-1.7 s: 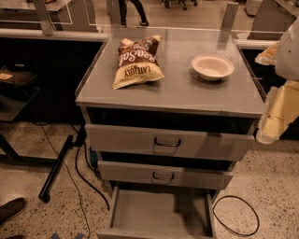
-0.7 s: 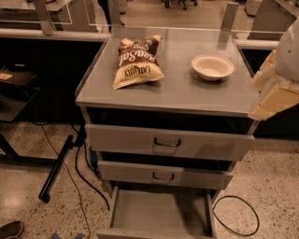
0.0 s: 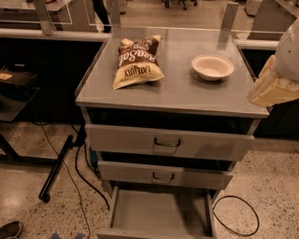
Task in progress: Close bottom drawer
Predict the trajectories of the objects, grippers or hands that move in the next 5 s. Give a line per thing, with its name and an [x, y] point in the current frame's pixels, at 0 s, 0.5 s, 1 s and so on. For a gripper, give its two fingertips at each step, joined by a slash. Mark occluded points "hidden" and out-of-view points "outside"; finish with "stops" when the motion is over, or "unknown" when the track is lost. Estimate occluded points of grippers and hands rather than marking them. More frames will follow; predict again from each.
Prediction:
robot gripper with yellow fingers: [251, 101]/[249, 96] [253, 111]/[251, 106] [257, 143]/[255, 137] [260, 174]/[258, 167] [258, 181]/[256, 174] [245, 218]/[243, 213] [236, 237]/[235, 237] outside outside outside outside

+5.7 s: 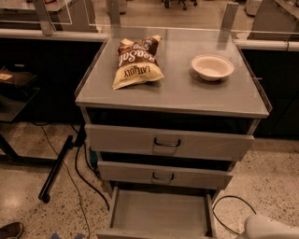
gray bottom drawer: [159, 216] [159, 216] [159, 216] [159, 216] [159, 216] [159, 216] [159, 216] [159, 214] [159, 211] [160, 210] [160, 206]
robot gripper with yellow fingers: outside outside outside outside outside outside outside outside [202, 237]/[203, 237] [200, 237]/[201, 235] [200, 231]/[201, 226]

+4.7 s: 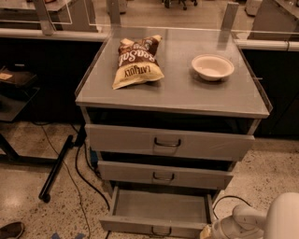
gray bottom drawer: [160, 209] [160, 206] [160, 204] [161, 199] [162, 196] [162, 196] [162, 196] [162, 196] [162, 196] [162, 194] [162, 193]
robot gripper with yellow fingers: [199, 237]/[200, 233] [200, 230]/[201, 225] [199, 227]/[200, 223] [202, 216]/[203, 213] [202, 213]/[203, 209] [207, 220]/[208, 216] [207, 221]/[208, 217] [204, 216]/[205, 212] [202, 210]/[203, 206] [202, 207]/[203, 204] [202, 205]/[203, 202]

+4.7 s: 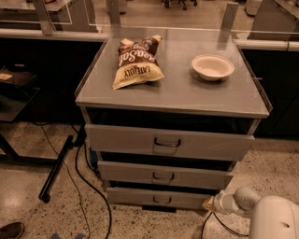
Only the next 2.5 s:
robot gripper with yellow fingers: [202, 206]/[203, 203] [202, 205]/[204, 202] [206, 208]/[207, 205] [211, 212]/[212, 209] [216, 215]/[217, 212] [222, 218]/[223, 214]

